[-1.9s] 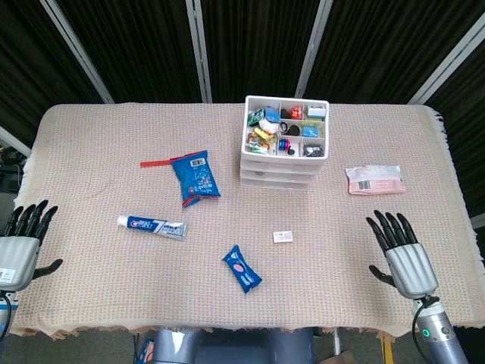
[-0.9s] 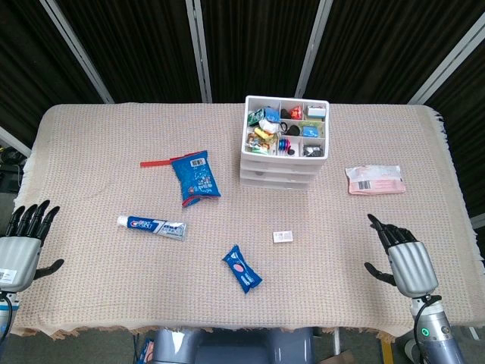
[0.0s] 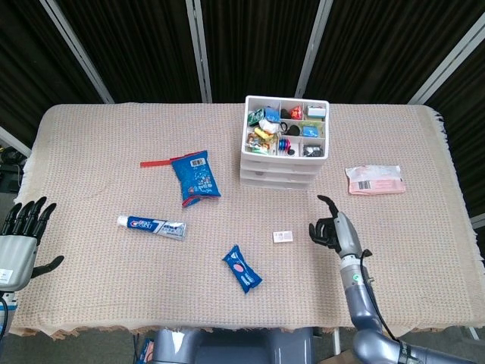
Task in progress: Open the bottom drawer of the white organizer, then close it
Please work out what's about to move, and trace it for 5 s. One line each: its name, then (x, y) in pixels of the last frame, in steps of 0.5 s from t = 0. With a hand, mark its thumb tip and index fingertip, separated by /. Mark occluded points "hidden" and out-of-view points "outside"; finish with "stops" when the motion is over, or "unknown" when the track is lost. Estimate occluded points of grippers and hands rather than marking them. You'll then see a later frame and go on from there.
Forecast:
right robot hand: (311, 224)/(318, 196) (275, 215)/(282, 194) (261, 205)/(270, 187) (259, 196)/(269, 180) (261, 191)/(266, 179) (264, 186)/(264, 178) (268, 182)/(266, 176) (271, 185)/(274, 177) (265, 184)/(267, 177) (258, 185)/(258, 179) (253, 201)/(254, 192)

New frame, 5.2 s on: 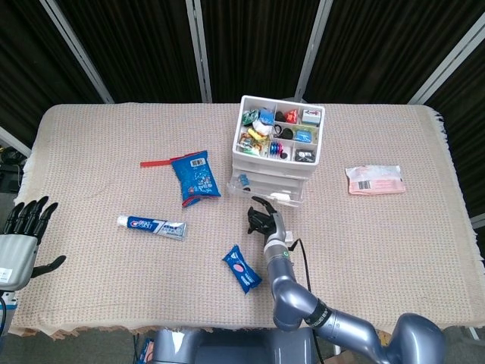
clear plastic drawer: (268, 187) (268, 187) (268, 187) (268, 187) (268, 188) (267, 193) stops
right robot hand: (251, 207)/(252, 197) (248, 221)/(253, 206) (274, 222)/(281, 196) (291, 216)/(294, 192) (294, 211)/(294, 197) (295, 218)/(295, 204) (289, 231)/(294, 198) (293, 245)/(294, 213) (295, 251)/(293, 229) (290, 248)/(287, 231) (286, 249)/(282, 230)

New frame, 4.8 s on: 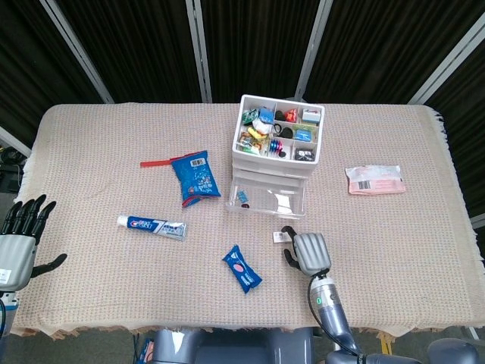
small white box: (283, 237) (283, 237) (283, 238) (283, 238) (283, 227) (286, 207) (289, 202) (289, 202) (289, 202) (289, 202) (291, 198)
right robot hand: (286, 249)/(282, 231) (287, 248)/(283, 230) (287, 246)/(284, 231) (286, 244)/(283, 231) (286, 233)/(283, 219) (290, 214)/(288, 199) (289, 209)/(289, 180) (288, 223)/(282, 202) (282, 249)/(276, 241) (277, 239)/(270, 222) (274, 230)/(268, 213)

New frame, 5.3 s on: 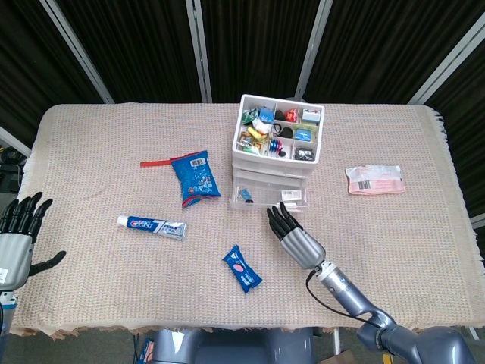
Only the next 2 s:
clear plastic drawer: (269, 191) (269, 183) (271, 178) stops
small white box: (292, 195) (290, 185) hidden hidden hidden
right robot hand: (273, 224)/(268, 209) (274, 212)/(269, 196) (284, 200)/(280, 183) (298, 205)/(293, 186) (319, 221)/(308, 199)

